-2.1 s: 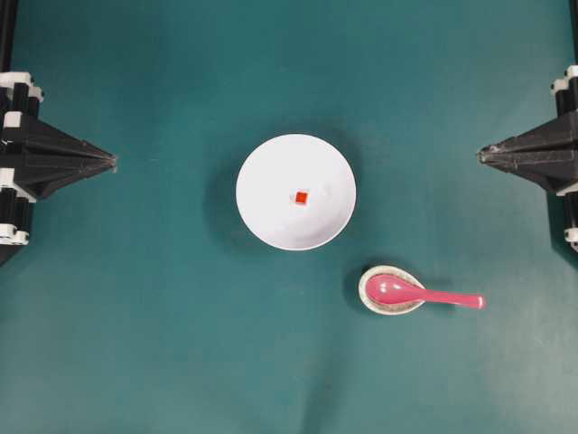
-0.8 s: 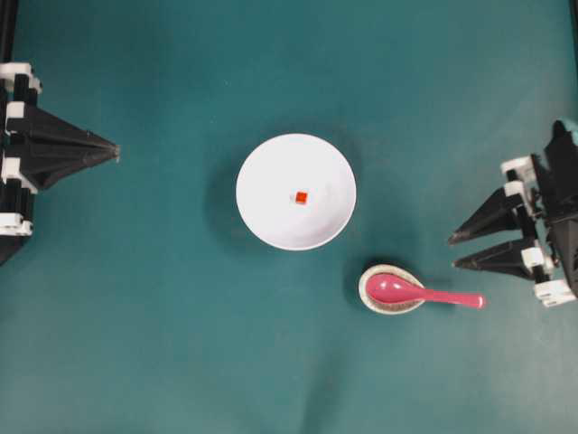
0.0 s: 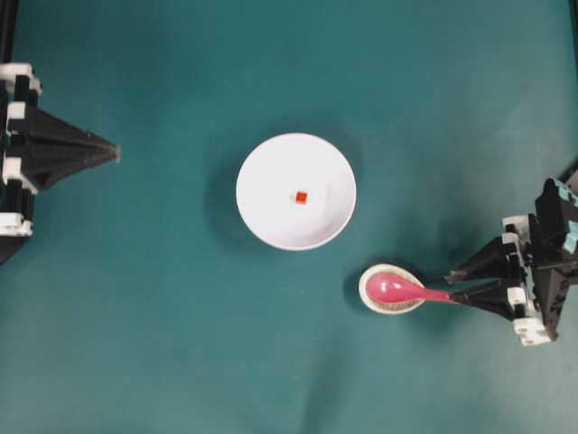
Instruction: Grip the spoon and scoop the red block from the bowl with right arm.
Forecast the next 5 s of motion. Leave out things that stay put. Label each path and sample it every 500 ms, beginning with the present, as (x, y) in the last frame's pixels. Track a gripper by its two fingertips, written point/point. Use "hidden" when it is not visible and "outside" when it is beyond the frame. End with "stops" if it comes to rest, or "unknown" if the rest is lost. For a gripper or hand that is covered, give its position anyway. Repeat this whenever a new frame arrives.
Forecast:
pink spoon: (419, 293) (419, 293) (419, 293) (418, 294) (418, 291) (410, 281) (379, 245) (347, 209) (327, 180) (344, 183) (341, 197)
right gripper: (445, 278)/(449, 297) (440, 285)/(441, 304) (444, 285)/(445, 306) (446, 280)/(447, 302) (446, 281)/(447, 298) (441, 272)/(441, 289) (412, 236)/(411, 250) (382, 199)/(381, 212) (362, 169)/(361, 180) (373, 169)/(371, 180) (364, 187)/(364, 197)

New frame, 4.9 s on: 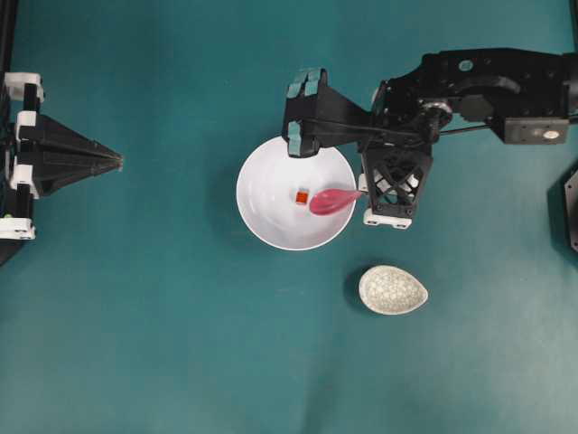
pink spoon: (341, 198) (338, 195) (319, 194) (301, 188) (294, 188) (313, 192) (328, 193) (325, 182) (319, 168) (316, 155) (317, 155)
small red block: (302, 197) (301, 197) (285, 194) (265, 188) (262, 189) (282, 194) (298, 194) (294, 181) (286, 167) (281, 153) (283, 154)
right gripper: (365, 187)/(365, 197) (358, 185)/(358, 195) (340, 183)/(340, 193) (324, 177)/(324, 187) (320, 176)/(320, 186) (343, 181)/(343, 192) (361, 182)/(360, 194) (358, 171)/(358, 185) (356, 157)/(356, 174) (356, 142)/(356, 161) (358, 142)/(358, 162)

